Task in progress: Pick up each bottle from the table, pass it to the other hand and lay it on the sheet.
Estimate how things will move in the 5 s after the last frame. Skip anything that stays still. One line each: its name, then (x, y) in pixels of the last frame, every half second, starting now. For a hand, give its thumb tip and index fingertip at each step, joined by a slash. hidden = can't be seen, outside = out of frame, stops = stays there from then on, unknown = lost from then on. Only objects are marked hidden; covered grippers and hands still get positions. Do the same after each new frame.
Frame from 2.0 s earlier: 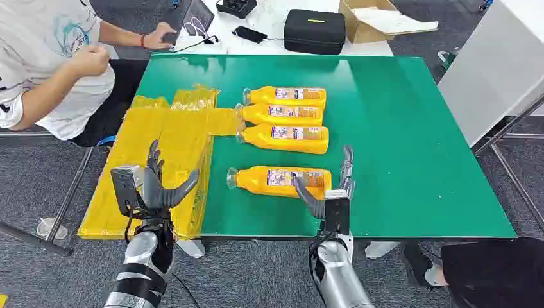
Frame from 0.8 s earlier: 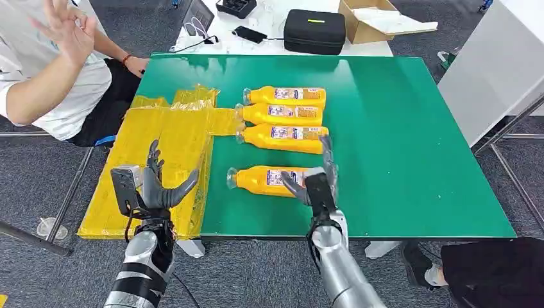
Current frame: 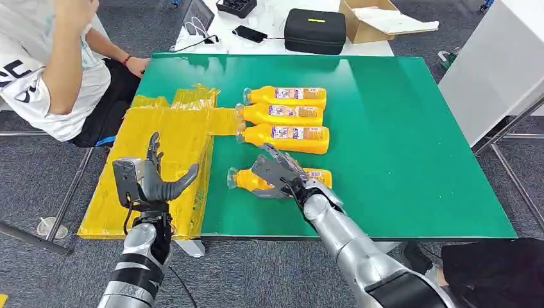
orange detergent bottle: (281, 181) (281, 181) (281, 181) (281, 180) (280, 178) (284, 137) (328, 122) (253, 158) (230, 166) (229, 170) (228, 173)
left robot hand: (197, 165)/(157, 133) (196, 165)/(156, 133) (196, 165)/(157, 134) (197, 166)/(158, 134) (196, 167)/(158, 135) (195, 170)/(157, 139) (205, 167)/(173, 134) (229, 171)/(208, 125) (240, 178)/(223, 129) (244, 180)/(233, 140) (247, 180)/(240, 148)
right robot hand: (254, 192)/(264, 145) (265, 198)/(267, 152) (278, 200)/(276, 154) (284, 200)/(280, 157) (286, 197)/(280, 162) (288, 165)/(302, 131) (315, 151)/(348, 122) (256, 186)/(276, 151) (235, 194)/(250, 154) (232, 200)/(248, 160) (229, 204)/(247, 163)
person's right hand: (94, 2)/(90, 0) (131, 93)/(134, 97) stops

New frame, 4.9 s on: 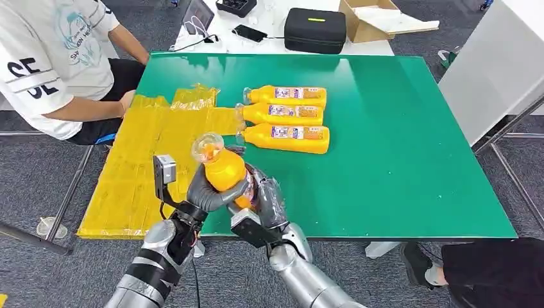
orange detergent bottle: (229, 173) (225, 172) (222, 171) (150, 153) (122, 140) (142, 148) (162, 156) (161, 173) (164, 178) (166, 181) (167, 183)
orange detergent bottle: (285, 138) (285, 138) (285, 138) (285, 138) (285, 138) (297, 165) (309, 192) stops
left robot hand: (247, 181)/(241, 148) (243, 177)/(232, 145) (239, 172)/(223, 143) (168, 140)/(140, 124) (144, 126)/(109, 117) (162, 149)/(148, 129) (180, 173)/(187, 141) (177, 189)/(189, 159) (183, 196)/(196, 157) (191, 193)/(197, 157) (166, 163)/(138, 132)
right robot hand: (230, 204)/(246, 164) (226, 205)/(248, 160) (223, 205)/(249, 155) (253, 185)/(267, 136) (257, 185)/(265, 128) (252, 186)/(256, 126) (247, 187)/(246, 123) (245, 190)/(243, 129) (245, 188)/(241, 132) (251, 181)/(249, 130) (252, 179)/(256, 134)
person's right hand: (133, 92)/(135, 97) (133, 92)/(135, 97) (133, 92)/(135, 97) (133, 92)/(135, 97) (138, 31)/(144, 42) (191, 110)/(201, 115) (245, 189)/(258, 189) (260, 165)/(285, 155) outside outside outside
second person's hand: outside outside outside outside (541, 256)/(536, 265) (536, 256)/(528, 266) (531, 255)/(520, 267) (527, 265)/(518, 277) (539, 268)/(530, 282) (541, 259)/(534, 269) outside

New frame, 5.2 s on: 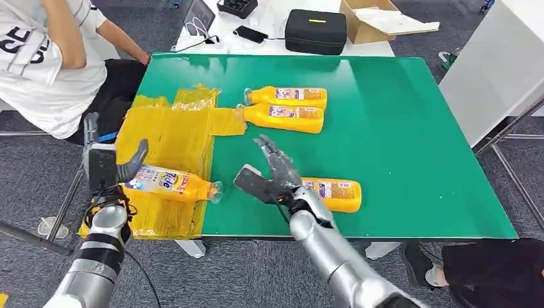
orange detergent bottle: (167, 183) (167, 183) (166, 161) (165, 94) stops
orange detergent bottle: (309, 193) (309, 193) (317, 196) (334, 203) (350, 206) (351, 194) (352, 199) stops
left robot hand: (144, 140)/(94, 113) (140, 146)/(85, 115) (144, 148)/(89, 116) (147, 149)/(94, 116) (148, 152)/(95, 119) (153, 154)/(102, 120) (158, 157)/(109, 121) (161, 160)/(115, 123) (162, 162)/(117, 124) (164, 165)/(122, 128) (165, 169)/(126, 132)
right robot hand: (251, 180)/(259, 138) (274, 195)/(275, 146) (291, 208)/(287, 161) (310, 221)/(303, 173) (330, 219)/(330, 177) (323, 202)/(332, 151) (324, 209)/(329, 164) (330, 216)/(334, 171) (334, 220)/(341, 173) (343, 223)/(351, 178) (354, 225)/(363, 183)
person's right hand: outside (104, 34)/(113, 49) (133, 105)/(142, 115) (136, 82)/(138, 96) (120, 62)/(128, 66) (114, 47)/(123, 57) outside outside outside outside (82, 7)/(72, 0)

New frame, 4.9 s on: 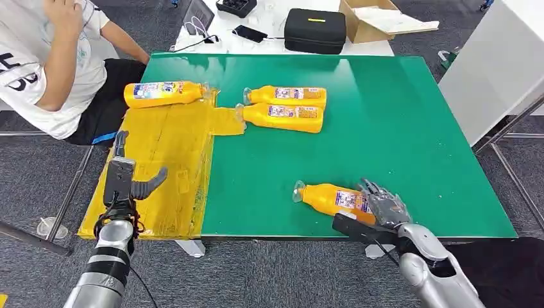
orange detergent bottle: (352, 203) (351, 203) (352, 194) (346, 186) (332, 157) (352, 139) (346, 145) (312, 158) (267, 176) (242, 188) (240, 191)
left robot hand: (165, 168)/(125, 131) (167, 170)/(129, 134) (168, 170)/(130, 133) (173, 167)/(134, 130) (185, 169)/(149, 133) (201, 167)/(175, 131) (214, 175)/(211, 128) (234, 189)/(235, 136) (239, 193)/(235, 145) (239, 191)/(241, 140) (250, 195)/(246, 144)
right robot hand: (351, 225)/(360, 183) (366, 225)/(377, 184) (367, 220)/(382, 183) (364, 215)/(377, 185) (344, 196)/(364, 158) (344, 181)/(387, 147) (332, 189)/(378, 160) (304, 198)/(343, 168) (275, 216)/(302, 180) (246, 227)/(271, 191) (242, 231)/(267, 195)
person's right hand: (81, 6)/(71, 0) (86, 10)/(72, 0) (87, 10)/(75, 0) (87, 10)/(76, 0) (89, 8)/(83, 0) (92, 7)/(84, 0) outside outside (133, 29)/(139, 33) (139, 34)/(149, 37) (139, 34)/(149, 37)

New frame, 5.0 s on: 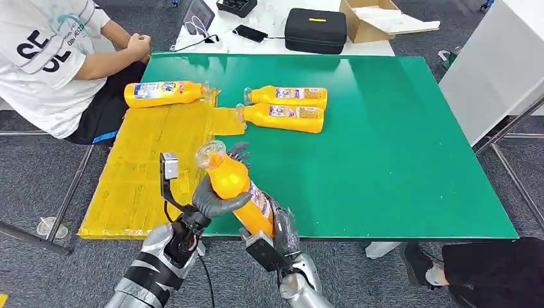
orange detergent bottle: (240, 191) (240, 188) (236, 190) (207, 174) (159, 149) (136, 138) (146, 157) (141, 174) (149, 181) (149, 182) (154, 156)
orange detergent bottle: (281, 117) (281, 117) (281, 117) (281, 117) (281, 117) (281, 117) (281, 117) (281, 117) (303, 183) (300, 192) (300, 192)
left robot hand: (250, 195)/(246, 144) (252, 193)/(247, 158) (248, 195)/(246, 158) (220, 169)/(204, 142) (178, 139)/(149, 122) (158, 140)/(140, 120) (166, 172)/(176, 141) (159, 189)/(168, 157) (177, 191)/(177, 154) (192, 195)/(183, 154) (170, 178)/(143, 144)
right robot hand: (242, 231)/(267, 195) (241, 229)/(265, 193) (239, 229)/(264, 194) (249, 214)/(273, 172) (274, 202)/(288, 153) (289, 198)/(294, 145) (287, 198)/(286, 145) (284, 198)/(282, 145) (277, 198)/(275, 149) (280, 197)/(280, 151) (287, 193)/(289, 145)
person's right hand: (139, 34)/(149, 37) (139, 35)/(149, 38) (139, 36)/(149, 38) (139, 36)/(149, 38) (139, 36)/(149, 38) (133, 33)/(142, 36) (161, 49)/(170, 58) (252, 103)/(262, 121) (269, 174)/(278, 194) (262, 157)/(271, 169) (211, 134)/(219, 145)
second person's hand: outside outside outside outside outside (538, 257)/(532, 269) (532, 255)/(523, 269) (535, 258)/(524, 273) (542, 271)/(536, 279) (542, 263)/(539, 271) outside

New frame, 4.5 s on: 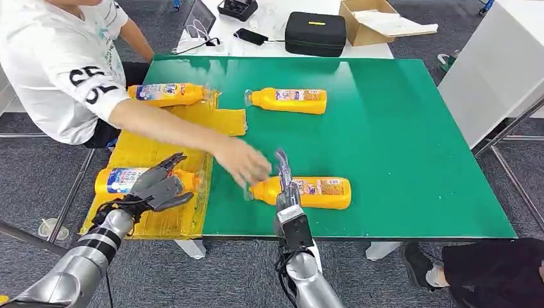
orange detergent bottle: (149, 182) (154, 156) (159, 130) (163, 112) stops
orange detergent bottle: (300, 192) (300, 192) (300, 192) (300, 192) (300, 192) (299, 193) (294, 191) (288, 175) (283, 161) (275, 167) (266, 173)
orange detergent bottle: (287, 99) (287, 99) (287, 99) (287, 99) (287, 99) (287, 99) (287, 99) (287, 99) (290, 114) (298, 152) (306, 191)
left robot hand: (192, 195)/(183, 154) (170, 178)/(143, 144) (148, 161)/(102, 133) (139, 153)/(82, 124) (152, 152)/(99, 119) (168, 151)/(120, 117) (175, 154)/(130, 121) (181, 159)/(140, 127) (192, 169)/(160, 135) (208, 178)/(187, 137) (224, 186)/(215, 139)
right robot hand: (280, 197)/(280, 151) (287, 193)/(289, 145) (295, 190)/(299, 139) (300, 188)/(304, 138) (310, 198)/(304, 150) (322, 213)/(309, 167) (320, 217)/(309, 175) (306, 205)/(307, 166) (294, 195)/(309, 157) (282, 202)/(302, 163) (270, 208)/(294, 169)
person's right hand: (262, 157)/(271, 169) (211, 134)/(219, 145) (160, 111)/(167, 120) (124, 89)/(136, 104) (116, 82)/(123, 87) (124, 99)/(128, 106) (126, 91)/(131, 98) (178, 87)/(188, 85) (253, 108)/(267, 92) (253, 120)/(267, 109) (253, 132)/(266, 127)

